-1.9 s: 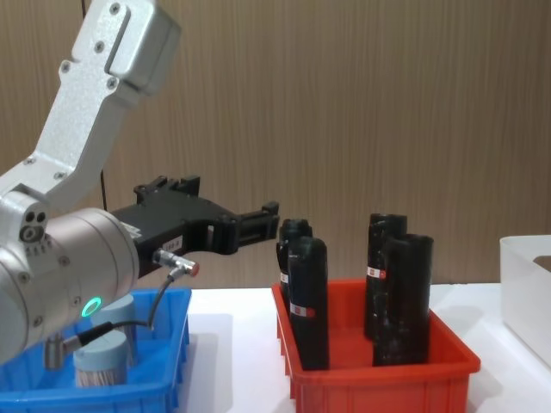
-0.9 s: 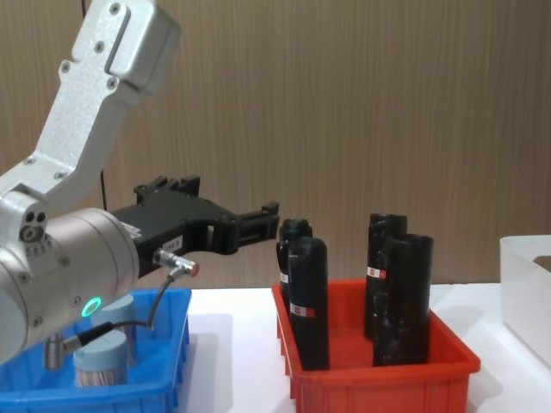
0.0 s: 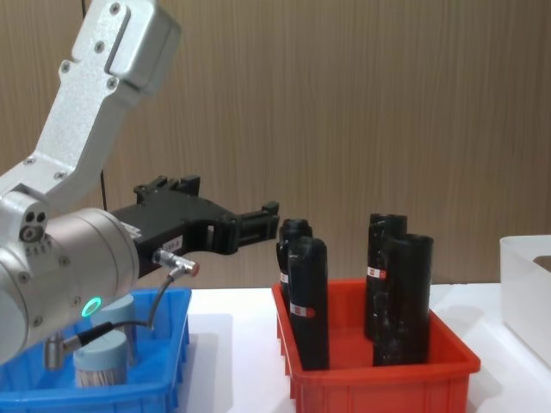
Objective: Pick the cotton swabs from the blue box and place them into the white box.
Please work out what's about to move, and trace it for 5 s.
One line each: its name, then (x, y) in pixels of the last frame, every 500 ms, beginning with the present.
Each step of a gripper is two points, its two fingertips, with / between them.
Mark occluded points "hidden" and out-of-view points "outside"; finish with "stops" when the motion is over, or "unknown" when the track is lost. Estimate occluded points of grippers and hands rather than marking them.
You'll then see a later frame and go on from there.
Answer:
clear swab jar with blue lid: (102, 370) (102, 370) (102, 370) (102, 370) (102, 370) (102, 370) (102, 370) (102, 370) (101, 370) (105, 361) (132, 319)
left gripper: (193, 183)/(271, 209) (184, 205)/(261, 227) (134, 249)/(212, 264) (74, 298)/(152, 306) (44, 324)/(124, 330) (35, 334)/(115, 341) (48, 334)/(124, 342) (59, 336)/(133, 346) (66, 344)/(133, 353) (76, 342)/(126, 350) (105, 296)/(152, 305)

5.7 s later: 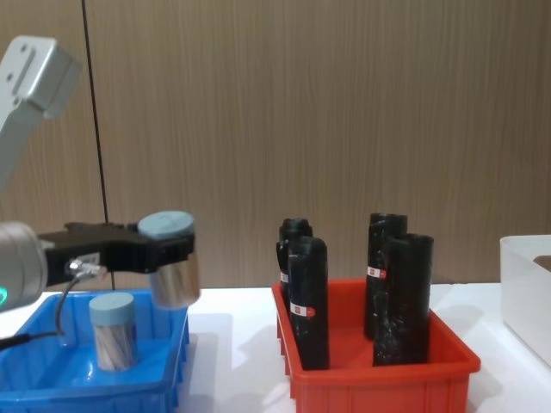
clear swab jar with blue lid: (171, 260) (230, 247) (304, 238) (356, 231) (370, 228) (375, 227) stops
left gripper: (145, 231)/(189, 243) (209, 219)/(246, 225) (294, 209)/(319, 215) (351, 201)/(372, 207) (366, 199)/(386, 205) (373, 198)/(392, 204) stops
right gripper: outside outside outside outside outside outside outside (539, 241)/(549, 216) (513, 237)/(548, 212) (478, 246)/(511, 219) (443, 264)/(475, 238)

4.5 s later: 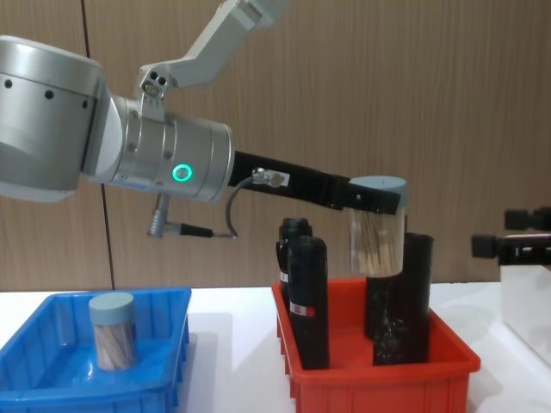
right gripper: (478, 246)/(511, 219) (443, 264)/(475, 238) (423, 268)/(454, 242) (407, 270)/(435, 245) (389, 273)/(414, 250) (377, 271)/(401, 247) (371, 254)/(396, 234) (364, 252)/(388, 233) (358, 257)/(379, 237) (357, 255)/(375, 238) (360, 251)/(374, 239)

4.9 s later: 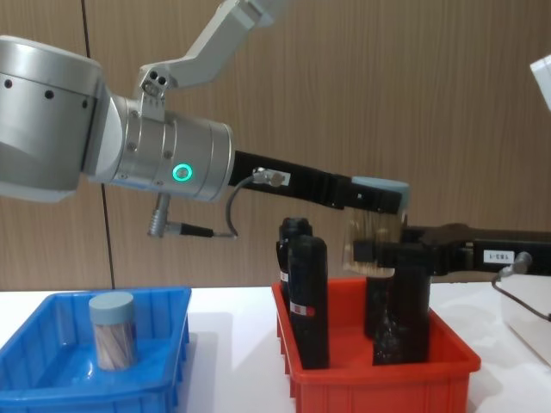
clear swab jar with blue lid: (375, 226) (375, 224) (377, 223) (399, 222) (447, 214) (495, 207) (524, 202) hidden hidden hidden hidden
left gripper: (375, 197)/(395, 203) (369, 196)/(397, 204) (362, 195)/(401, 206) (362, 195)/(401, 206) (362, 195)/(401, 206) (362, 195)/(401, 206) (362, 195)/(401, 206) (362, 195)/(401, 206) (362, 195)/(401, 206) (351, 195)/(396, 210) (325, 195)/(385, 220)
right gripper: (360, 251)/(374, 240) (360, 248)/(374, 237) (361, 246)/(375, 235) (382, 244)/(398, 233) (429, 233)/(449, 223) (476, 223)/(500, 213) (504, 217)/(530, 207) outside outside outside outside

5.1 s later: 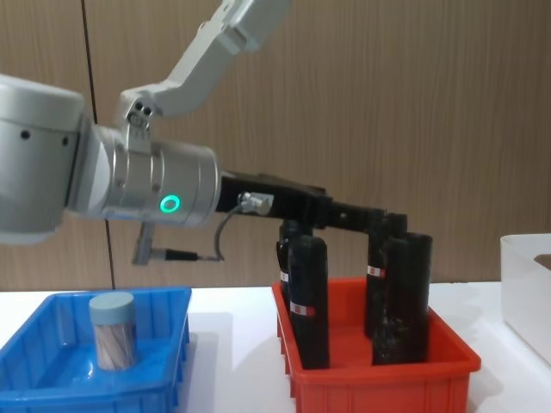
left gripper: (320, 195)/(382, 222) (283, 195)/(346, 225) (247, 194)/(316, 223) (218, 188)/(292, 215) (194, 183)/(273, 209) stops
right gripper: outside outside (542, 231)/(549, 211) (519, 234)/(549, 214) (497, 236)/(549, 216) (481, 231)/(549, 215) (478, 229)/(549, 214) (478, 229)/(549, 214) (478, 229)/(549, 214) (474, 233)/(547, 219) (461, 244)/(528, 230)

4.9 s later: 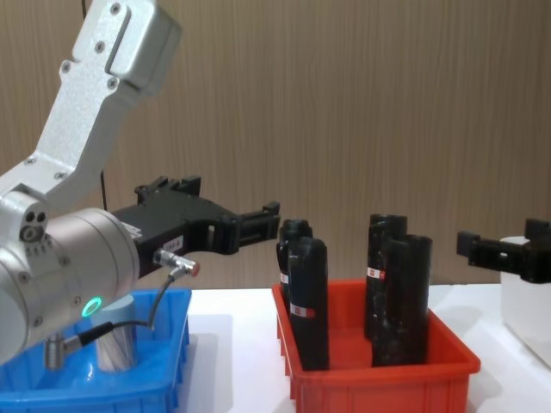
black garbage bag roll: (403, 304) (403, 304) (403, 304) (403, 304) (403, 304) (403, 304) (403, 304) (403, 303) (402, 293) (406, 259) (427, 195)
right gripper: (464, 244)/(533, 229) (449, 248)/(508, 237) (428, 247)/(486, 239) (410, 250)/(466, 241) (401, 250)/(457, 242) (395, 250)/(451, 243) (387, 254)/(435, 248) (384, 257)/(419, 250) (385, 246)/(416, 239) (392, 208)/(424, 200) (413, 143)/(444, 136)

